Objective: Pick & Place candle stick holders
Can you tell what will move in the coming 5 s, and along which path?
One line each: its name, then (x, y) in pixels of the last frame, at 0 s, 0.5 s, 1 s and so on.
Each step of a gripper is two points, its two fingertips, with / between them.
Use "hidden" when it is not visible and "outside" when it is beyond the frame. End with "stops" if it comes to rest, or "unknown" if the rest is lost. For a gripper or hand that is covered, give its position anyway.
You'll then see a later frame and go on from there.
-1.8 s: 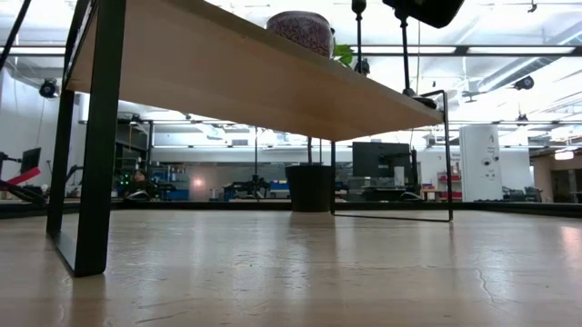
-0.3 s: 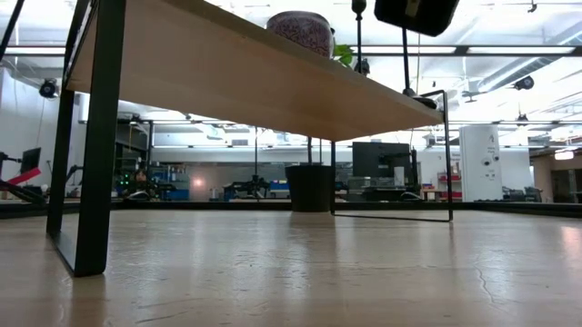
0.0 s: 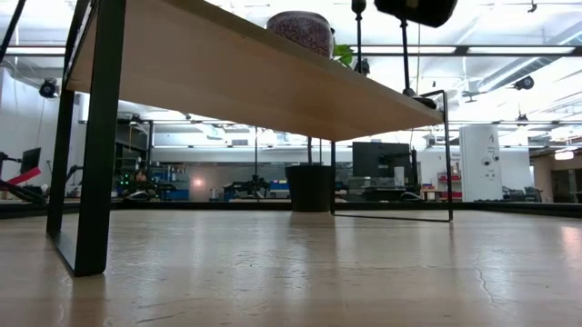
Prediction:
robot's right gripper: outside outside outside outside outside outside outside outside outside (344, 58)/(344, 58) (317, 72)/(317, 72)

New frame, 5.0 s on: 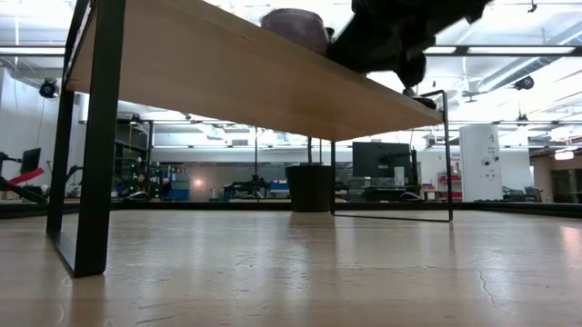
purple patterned ceramic pot: (294, 36) (250, 15) (243, 11) stops
robot's left gripper: outside outside outside outside outside outside outside (79, 12)/(79, 12) (107, 54)/(107, 53) (109, 37)/(107, 36) (109, 40)/(107, 39)
robot's right gripper: (317, 72)/(317, 72) (277, 64)/(277, 64) (272, 60)/(272, 60) (324, 33)/(324, 33) outside outside (500, 0)/(499, 0) (498, 41)/(497, 41) (508, 70)/(508, 70) (516, 64)/(516, 64) (516, 67)/(516, 67)

